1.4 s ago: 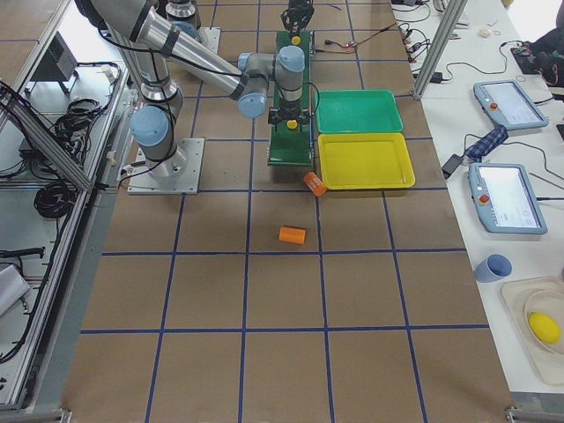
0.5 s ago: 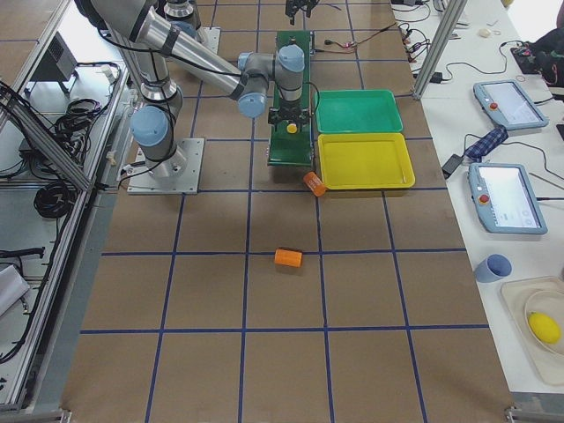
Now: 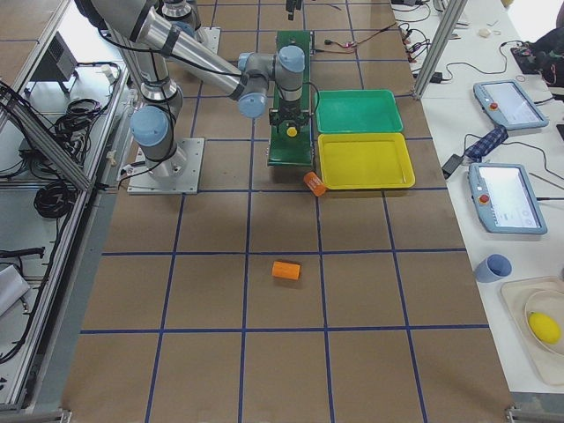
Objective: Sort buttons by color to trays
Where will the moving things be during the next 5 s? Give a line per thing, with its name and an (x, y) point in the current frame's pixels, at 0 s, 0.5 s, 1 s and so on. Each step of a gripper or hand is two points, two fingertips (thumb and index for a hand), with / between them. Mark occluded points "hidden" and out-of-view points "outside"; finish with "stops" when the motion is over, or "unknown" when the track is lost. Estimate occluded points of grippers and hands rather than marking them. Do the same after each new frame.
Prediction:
yellow push button: (292, 129) (307, 134) (323, 140) (336, 147) (345, 161) (353, 174) stops
yellow push button: (293, 46) (293, 49) (293, 52) (293, 55) (293, 58) (293, 60) (293, 63) hidden hidden hidden hidden
green push button: hidden hidden hidden hidden hidden (293, 93) hidden hidden (294, 110) stops
plain orange cylinder: (285, 271) (284, 279) (283, 287) (282, 293) stops
robot's left gripper: (297, 13)/(290, 22) (295, 8)/(291, 17) (294, 5)/(292, 14) (292, 4)/(291, 13) (292, 1)/(291, 11) (292, 1)/(291, 11) (292, 1)/(291, 10) (293, 0)/(292, 10) outside/(292, 10) stops
robot's right gripper: (278, 131)/(299, 132) (285, 133)/(294, 133) (305, 131)/(314, 131) (336, 155)/(345, 156) (345, 168)/(354, 168) (339, 167)/(358, 168) (314, 152)/(339, 154) (294, 133)/(317, 132) (289, 117)/(312, 117) (285, 116)/(307, 117) (285, 120)/(303, 120)

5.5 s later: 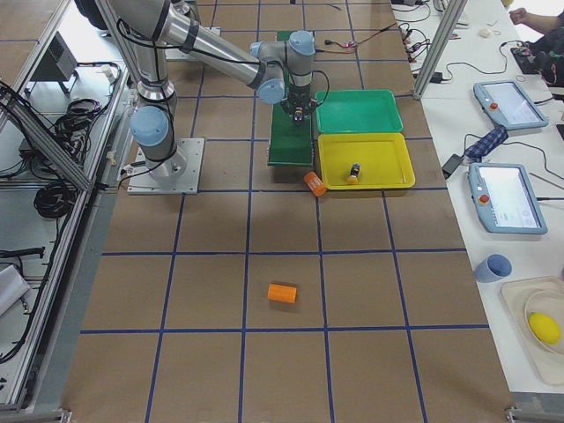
green push button: (299, 114) (325, 110) (337, 113) (338, 118) stops
green push button: hidden (292, 101) (292, 103) (292, 106) (292, 109) (292, 112) (292, 116) (292, 119) (292, 122) (292, 125) (292, 128)
person's hand: (514, 11)/(509, 14) outside (533, 39)/(526, 42) (531, 40)/(525, 43) (528, 42)/(523, 43) (526, 41)/(522, 42) (525, 38)/(522, 41) (524, 36)/(522, 40) stops
robot's right gripper: (294, 122)/(302, 122) (321, 114)/(329, 114) (335, 120)/(343, 120) (333, 122)/(343, 122) (323, 117)/(345, 117) (297, 120)/(320, 120) (281, 128)/(304, 128) stops

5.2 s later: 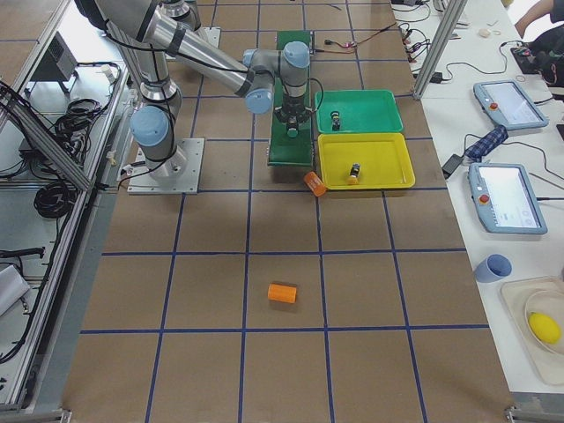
yellow push button: hidden hidden (292, 109) (292, 112) (292, 114) (292, 117) (292, 120) (292, 124) (292, 127) (292, 130) (298, 131)
green push button: (292, 129) (311, 125) (330, 121) (334, 116) (334, 109) stops
robot's right gripper: (287, 129)/(297, 129) (301, 126)/(309, 126) (326, 124)/(334, 125) (332, 104)/(340, 103) (333, 94)/(341, 93) (327, 95)/(343, 93) (321, 103)/(344, 102) (300, 125)/(323, 124) (291, 138)/(314, 134) (280, 139)/(303, 137) (282, 141)/(296, 140)

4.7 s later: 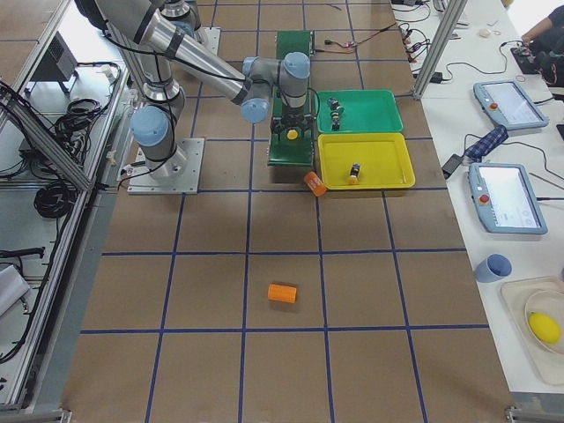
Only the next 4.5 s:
yellow push button: (292, 131) (301, 131) (309, 130) (328, 141) (349, 155) stops
robot's right gripper: (279, 139)/(301, 137) (284, 141)/(294, 141) (300, 138)/(310, 136) (335, 144)/(345, 143) (334, 147)/(353, 145) (319, 117)/(343, 117) (286, 72)/(312, 78) (284, 60)/(303, 74) (293, 62)/(297, 79) (295, 66)/(293, 82)

